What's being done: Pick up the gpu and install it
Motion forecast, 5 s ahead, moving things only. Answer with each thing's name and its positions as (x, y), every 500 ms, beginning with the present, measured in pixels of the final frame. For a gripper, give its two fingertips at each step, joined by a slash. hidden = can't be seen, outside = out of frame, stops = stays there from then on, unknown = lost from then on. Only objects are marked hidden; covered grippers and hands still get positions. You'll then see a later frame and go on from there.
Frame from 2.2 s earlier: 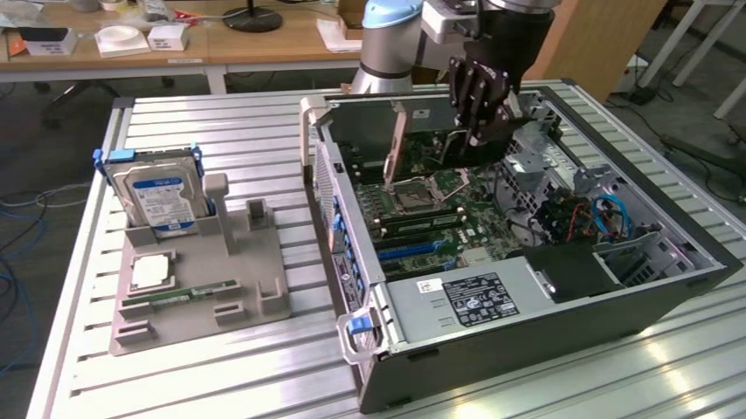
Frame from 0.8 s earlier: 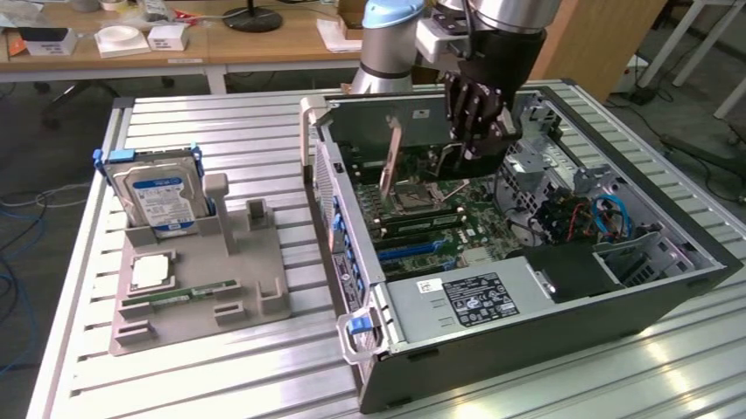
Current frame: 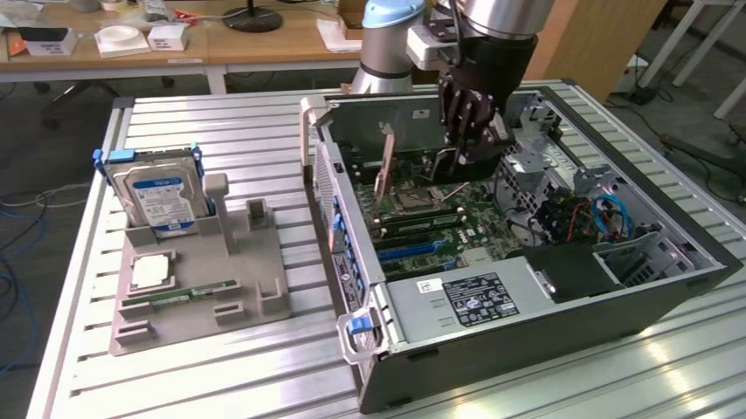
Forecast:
graphics card with metal bracket: (437, 170) (435, 174) (434, 177) (432, 180) (431, 185) (430, 188) (429, 191) (427, 195) (425, 198) stops
gripper: (450, 167)/(456, 175) (448, 169)/(453, 177) (446, 174)/(451, 182) (444, 178)/(449, 187) (442, 182)/(448, 190) (442, 185)/(447, 193) (441, 187)/(446, 196) (439, 192)/(444, 201) (437, 197)/(442, 206) stops

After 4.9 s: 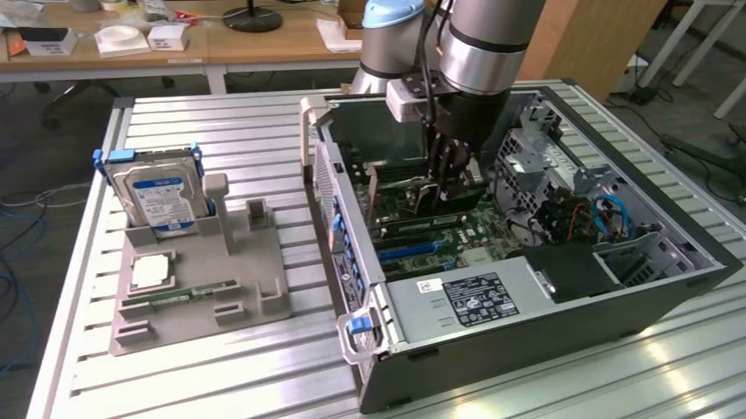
graphics card with metal bracket: (423, 201) (421, 203) (420, 205) (420, 208) (419, 211) (418, 213) (417, 216) (416, 219) (415, 221) stops
gripper: (434, 200)/(439, 209) (433, 202)/(438, 211) (432, 204)/(437, 213) (431, 207)/(436, 216) (430, 209)/(434, 219) (429, 211)/(434, 220) (428, 214)/(433, 223) (427, 218)/(432, 227) (427, 220)/(432, 229) stops

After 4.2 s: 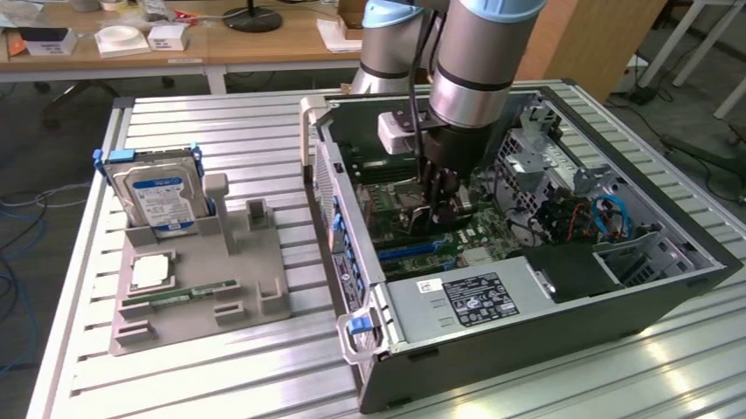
gripper: (427, 221)/(432, 230) (426, 223)/(430, 232) (424, 226)/(428, 235) (422, 228)/(427, 237) (420, 230)/(425, 239) stops

